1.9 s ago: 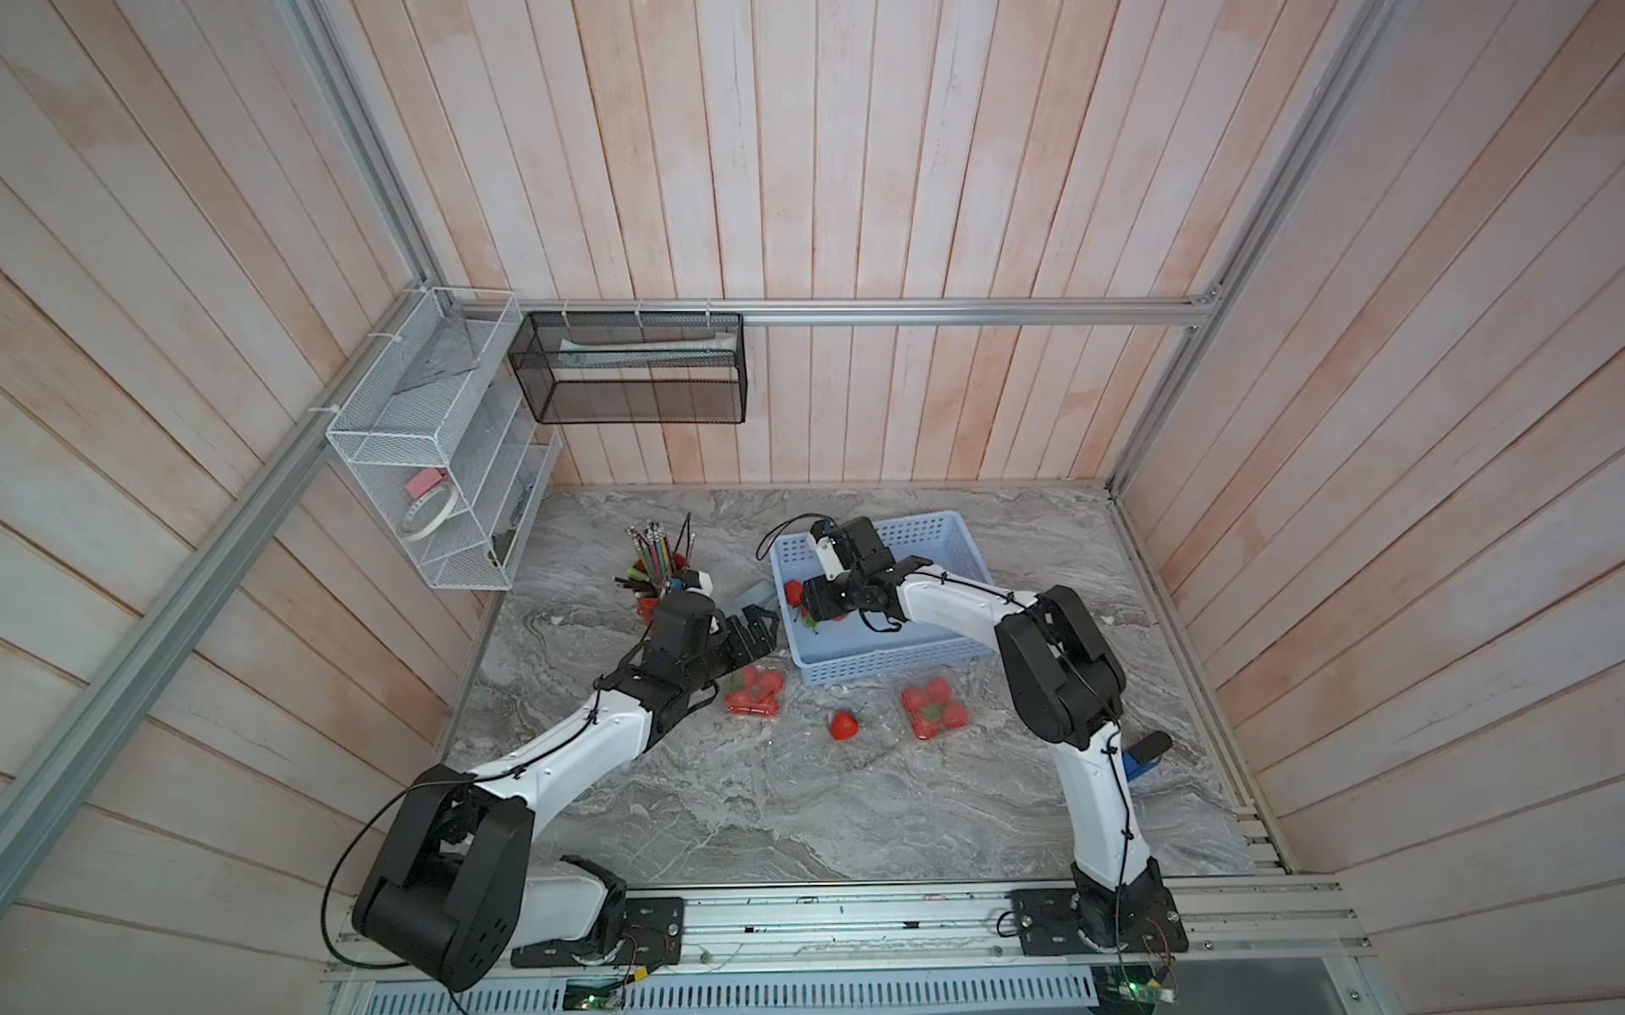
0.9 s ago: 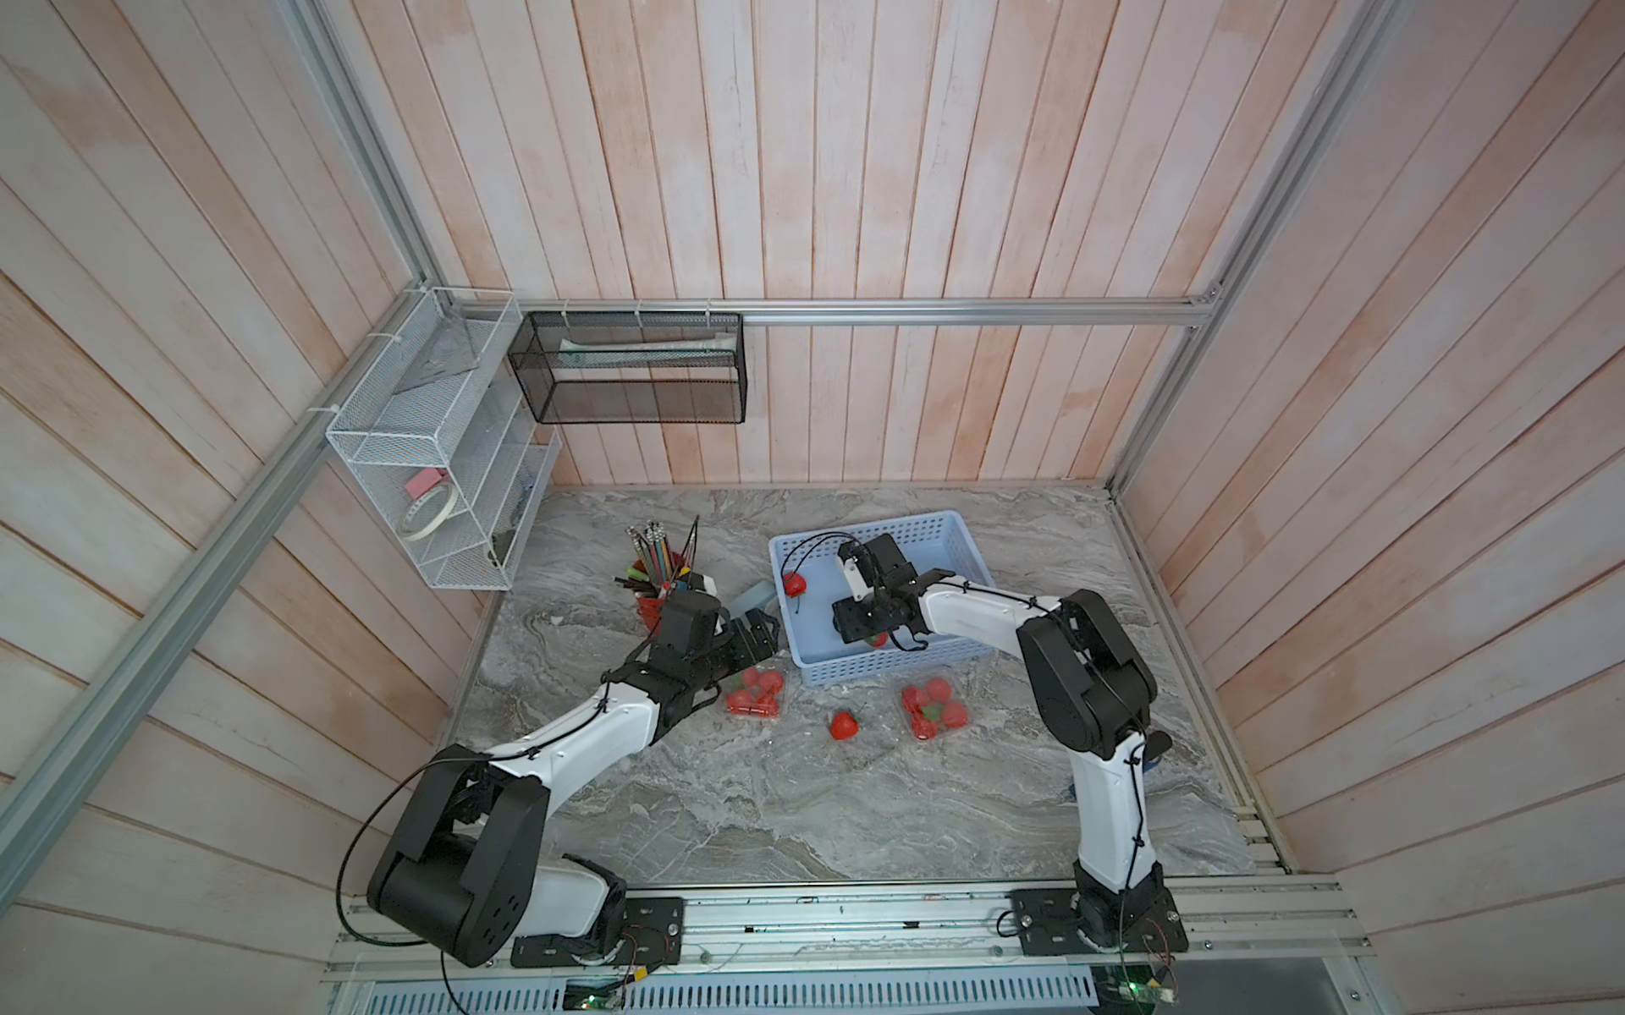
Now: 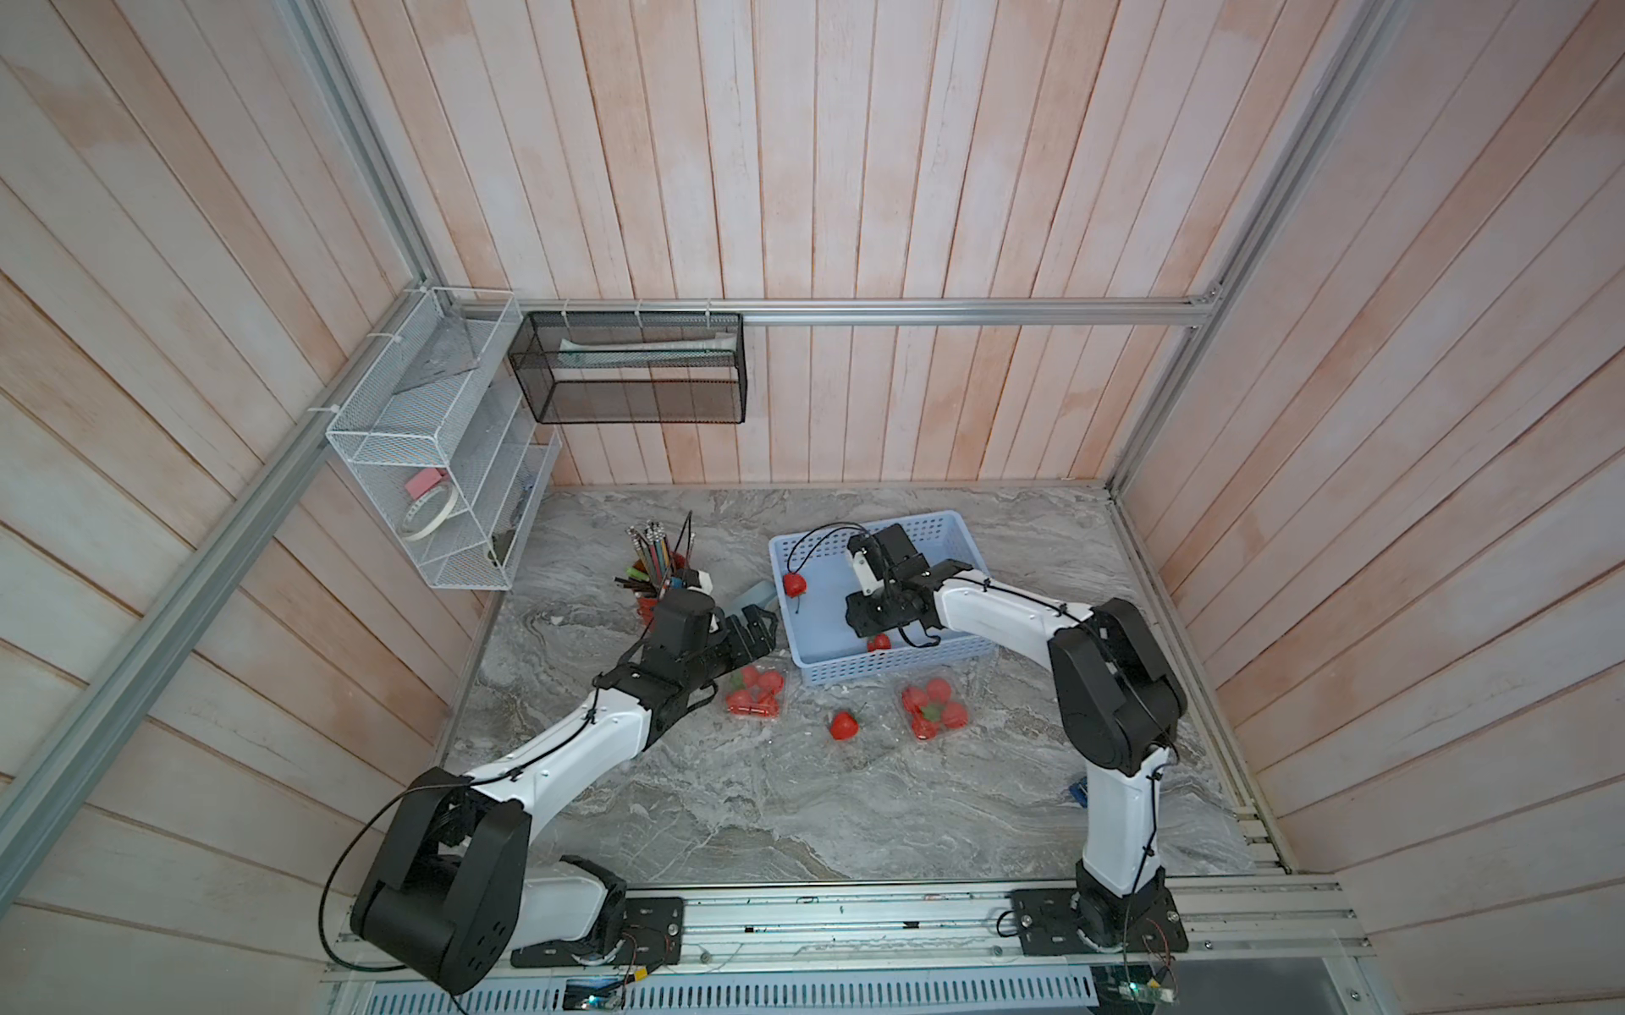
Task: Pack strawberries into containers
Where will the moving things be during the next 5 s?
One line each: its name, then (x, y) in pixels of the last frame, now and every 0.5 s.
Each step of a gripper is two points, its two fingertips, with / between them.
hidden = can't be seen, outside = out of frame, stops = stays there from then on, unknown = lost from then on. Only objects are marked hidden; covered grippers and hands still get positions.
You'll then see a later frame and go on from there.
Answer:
strawberry: (878, 642) hidden hidden hidden (878, 642) (878, 642) hidden hidden (886, 627) (877, 675) (868, 720)
robot's right gripper: (847, 619)/(866, 613) (849, 651)/(868, 641) (860, 719)/(880, 710) (852, 724)/(881, 711) (866, 598)/(897, 592) (861, 641)/(891, 635) (862, 653)/(884, 649) (863, 636)/(883, 632) (878, 618)/(897, 613) (870, 702)/(889, 693) (854, 715)/(875, 707)

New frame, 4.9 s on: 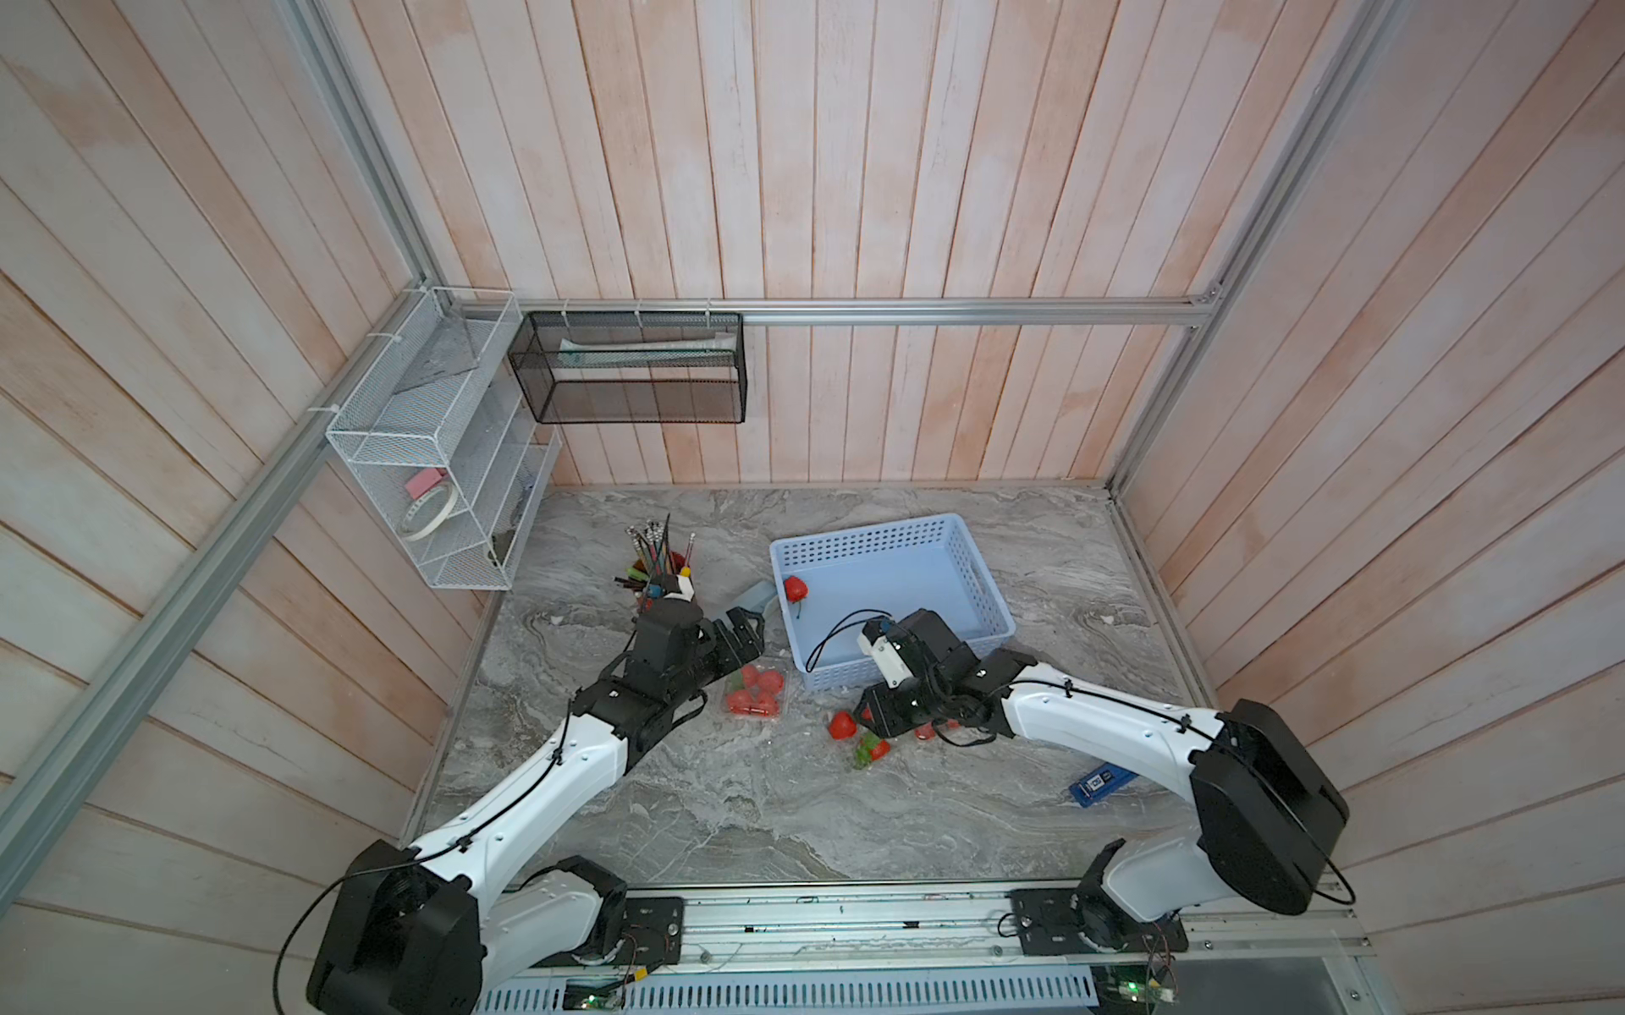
strawberry: (795, 589) (795, 589) (795, 589) (795, 589) (795, 589) (795, 589) (823, 591) (850, 672) (854, 727) stops
robot's right gripper: (857, 716)/(876, 708) (851, 711)/(876, 701) (830, 599)/(855, 591) (809, 582)/(833, 574) (787, 589)/(808, 582) (784, 594)/(801, 589) (813, 599)/(830, 593) (856, 688)/(875, 681) (847, 736)/(866, 728) (839, 735)/(864, 724) (847, 721)/(863, 715)

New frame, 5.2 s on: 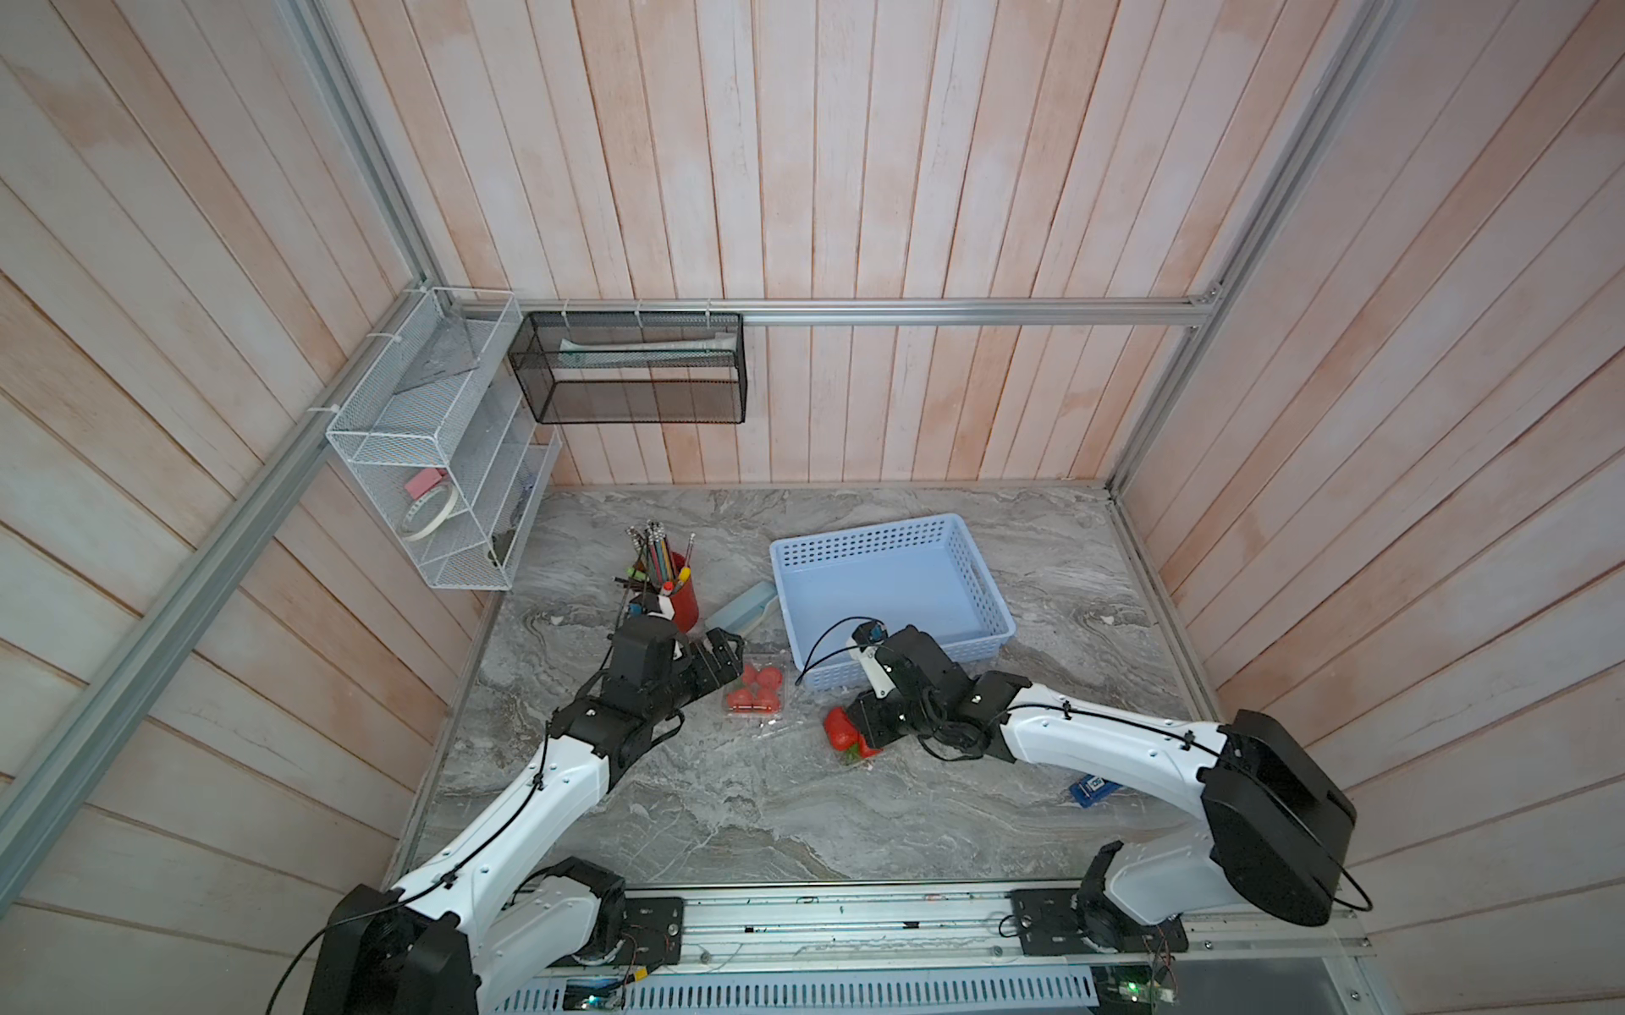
robot's left gripper: (691, 668)/(740, 641) (689, 672)/(739, 645) (683, 693)/(734, 667) (684, 708)/(736, 682) (684, 726)/(736, 699) (685, 737)/(737, 710) (687, 741)/(738, 713) (688, 741)/(738, 713) (689, 749)/(739, 721) (724, 774)/(774, 748) (752, 770)/(801, 744)
robot's right gripper: (849, 713)/(854, 711) (852, 717)/(855, 715) (858, 719)/(858, 719) (865, 765)/(865, 765) (862, 729)/(862, 729) (852, 714)/(852, 714) (858, 757)/(858, 757) (859, 739)/(859, 739) (865, 722)/(865, 722) (887, 685)/(887, 685) (890, 698)/(890, 698)

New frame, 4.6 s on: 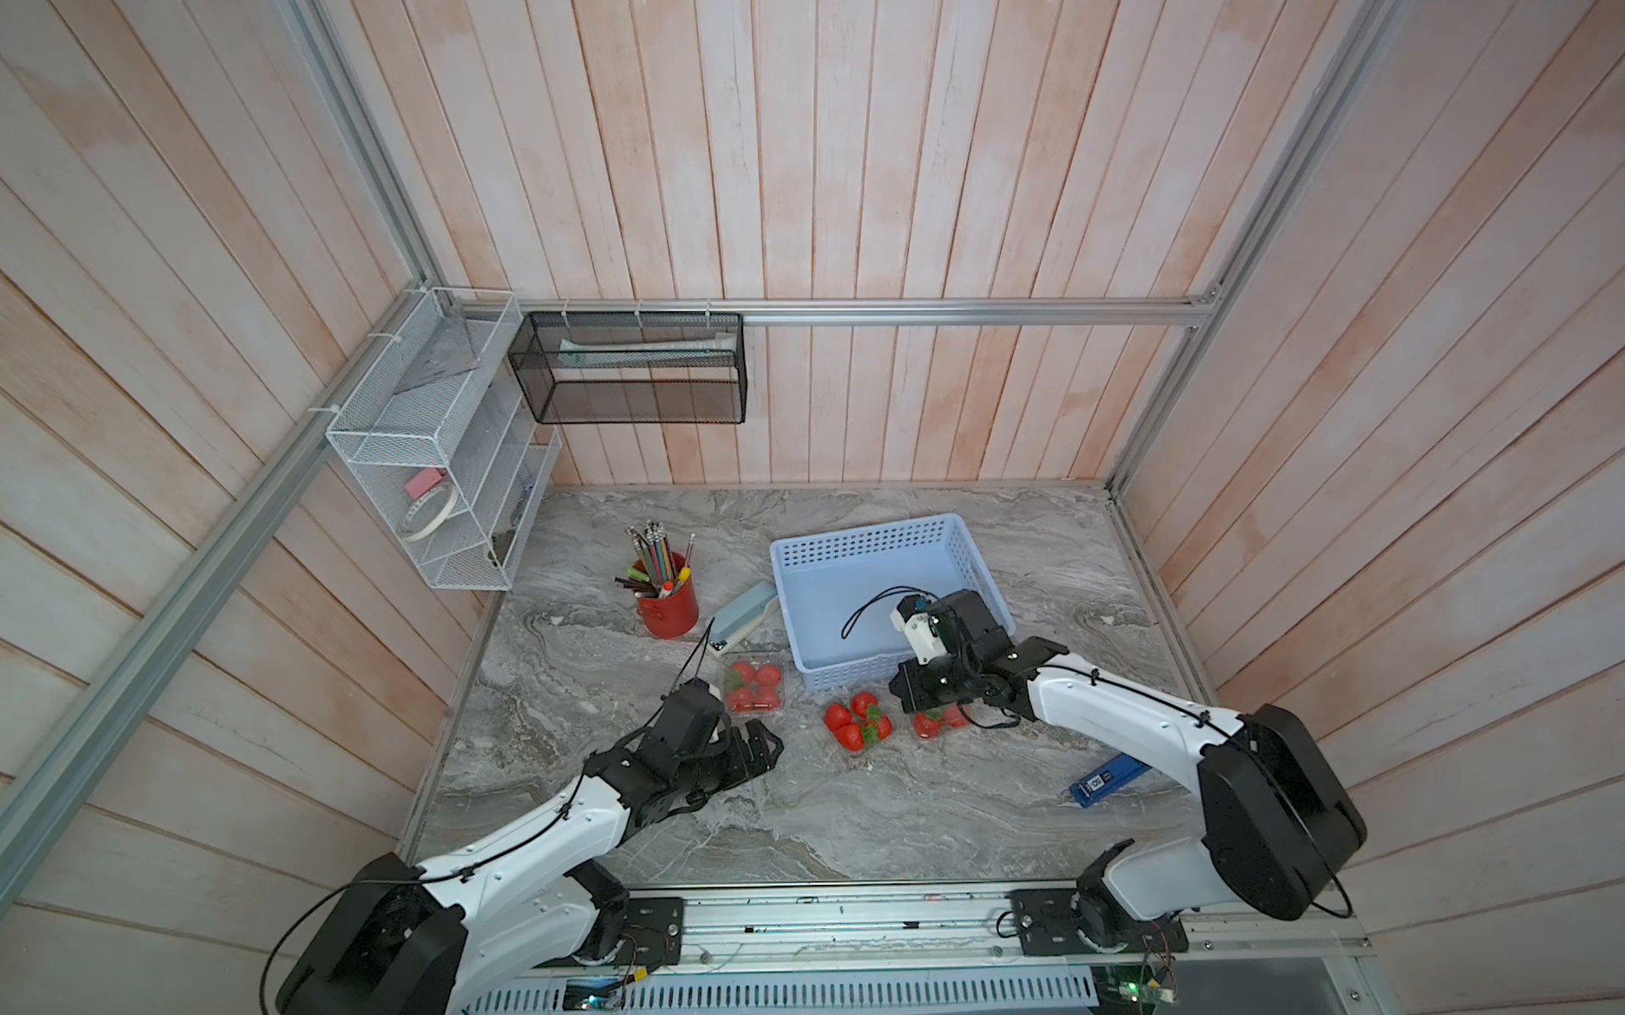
robot's left gripper: (731, 772)/(781, 747) (754, 769)/(803, 744) (777, 738)/(825, 713) (810, 716)/(858, 693) (837, 717)/(884, 696) stops
robot's right gripper: (890, 687)/(890, 687) (889, 698)/(889, 698) (887, 696)/(887, 696) (888, 704)/(888, 704) (883, 706)/(883, 706) (872, 730)/(872, 730) (872, 711)/(883, 709) (854, 715)/(871, 714) stops

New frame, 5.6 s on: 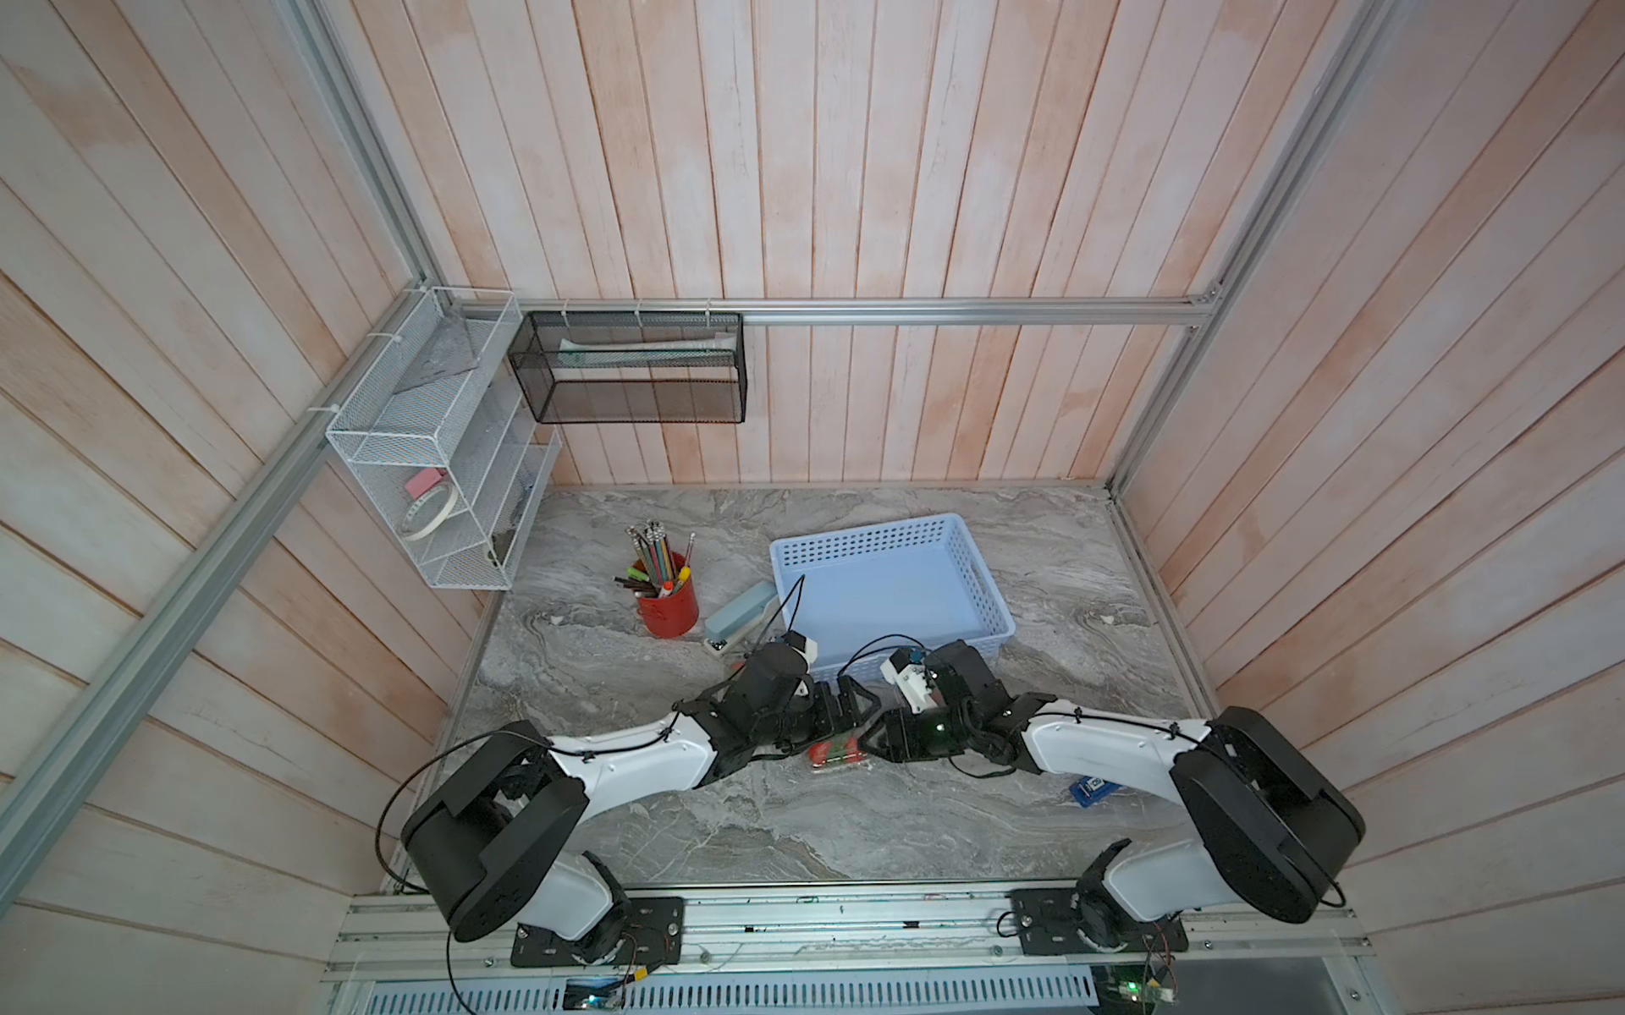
robot's left gripper: (833, 724)/(878, 704) (832, 724)/(878, 704) (832, 723)/(877, 702) (831, 724)/(876, 703) (824, 722)/(870, 701) (815, 714)/(861, 696) (828, 722)/(878, 710) (829, 719)/(883, 714) (738, 719)/(792, 699) (680, 714)/(733, 683) (674, 711)/(726, 678)
robot's right gripper: (860, 745)/(878, 744) (857, 754)/(871, 755) (859, 757)/(871, 758) (860, 758)/(869, 759) (870, 744)/(881, 744) (865, 723)/(882, 721) (855, 709)/(873, 710) (858, 687)/(874, 688) (920, 650)/(923, 650) (902, 681)/(902, 681) (855, 650)/(855, 650)

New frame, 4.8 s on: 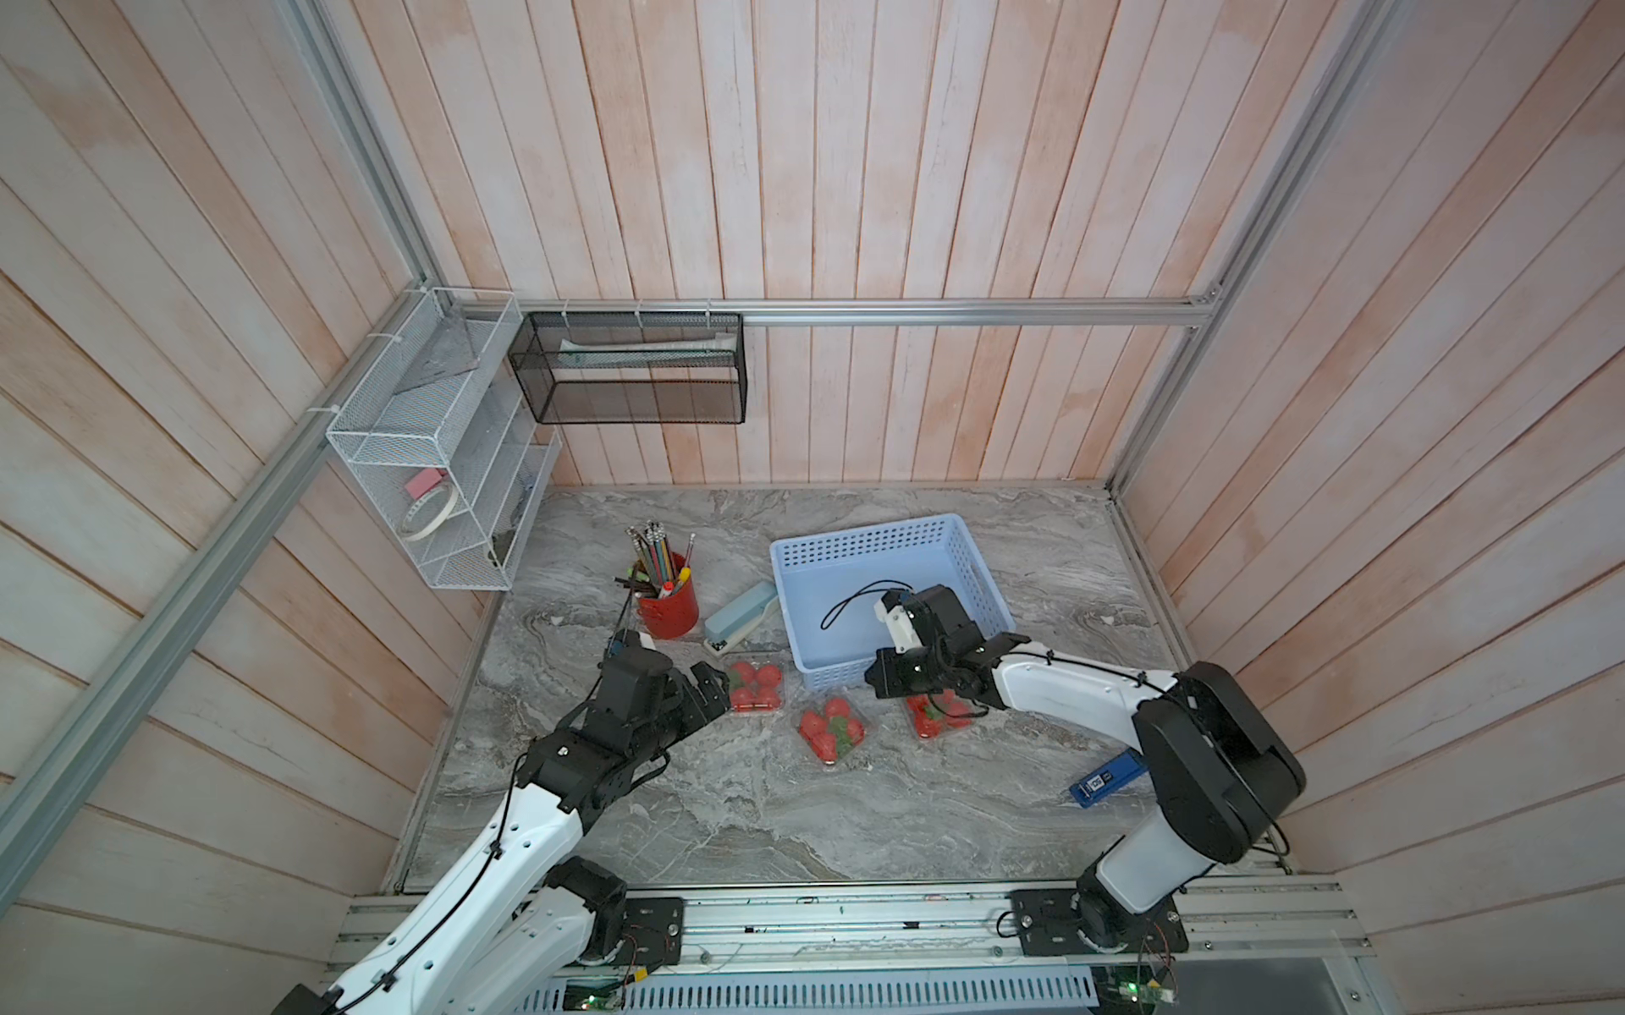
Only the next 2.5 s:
robot's left gripper: (673, 712)/(726, 679) (670, 708)/(722, 676) (600, 673)/(660, 642) (589, 656)/(655, 643) (576, 632)/(638, 619) (579, 621)/(641, 611)
robot's right gripper: (867, 677)/(867, 677) (882, 652)/(882, 652) (943, 651)/(971, 648) (994, 650)/(1059, 650) (1041, 631)/(1107, 643) (1052, 613)/(1115, 624)

